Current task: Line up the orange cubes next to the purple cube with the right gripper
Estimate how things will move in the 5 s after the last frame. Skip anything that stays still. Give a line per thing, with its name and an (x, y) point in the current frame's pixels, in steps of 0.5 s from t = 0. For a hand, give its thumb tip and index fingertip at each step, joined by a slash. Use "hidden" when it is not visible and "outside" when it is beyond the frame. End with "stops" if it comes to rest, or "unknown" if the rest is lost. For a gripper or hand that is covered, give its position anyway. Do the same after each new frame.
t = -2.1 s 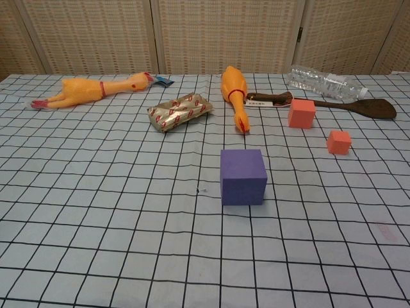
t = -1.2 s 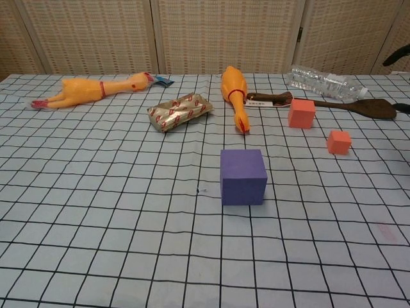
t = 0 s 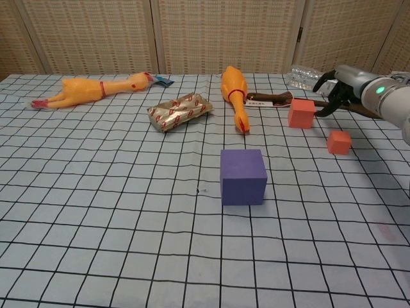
larger orange cube: (301, 114) (301, 113) (302, 111) (303, 107) (326, 125) (299, 141) (280, 155) (281, 163) (282, 169) (282, 172) (278, 176)
right robot hand: (315, 114)/(313, 91) (301, 123)/(302, 101) (302, 118)/(304, 98) (304, 115)/(304, 92) (329, 135)/(324, 108) (302, 151)/(298, 126) (283, 165)/(277, 139) (284, 172)/(277, 145) (285, 179)/(277, 152) (285, 182)/(277, 154) (281, 185)/(272, 157)

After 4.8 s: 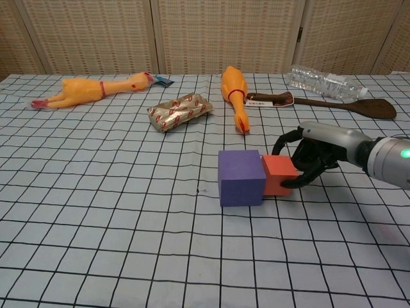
larger orange cube: (279, 175) (278, 177) (277, 179) (276, 180) (276, 180) (276, 180) (275, 180) (273, 180) stops
right robot hand: (281, 184)/(273, 157) (281, 187)/(272, 158) (282, 189)/(269, 159) (294, 187)/(276, 156) (309, 170)/(291, 160) (311, 161)/(293, 169) (307, 166)/(290, 172) (307, 169)/(290, 177) (314, 161)/(298, 161) (328, 144)/(317, 121) (331, 145)/(325, 122)

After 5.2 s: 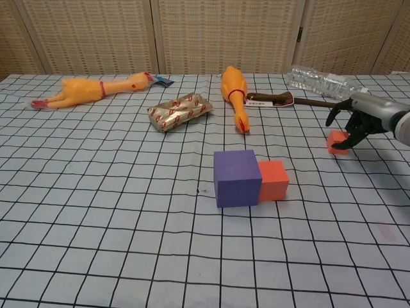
small orange cube: (339, 142) (338, 142) (340, 142) (333, 145) (319, 155) (311, 169) (306, 175) (303, 177) (300, 179) stops
right robot hand: (332, 146)/(327, 126) (333, 147)/(329, 130) (335, 146)/(333, 131) (328, 148)/(326, 132) (316, 159)/(312, 143) (308, 174)/(303, 157) (304, 179)/(297, 162) (300, 182)/(294, 165) (297, 183)/(291, 166) (293, 183)/(287, 165) (294, 183)/(285, 162)

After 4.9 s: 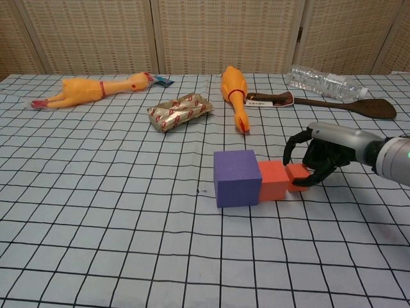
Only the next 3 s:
right robot hand: (293, 183)/(285, 165) (300, 184)/(283, 150) (329, 176)/(312, 155) (324, 180)/(311, 176) (323, 180)/(310, 176) (316, 182)/(304, 177) (312, 183)/(301, 176)

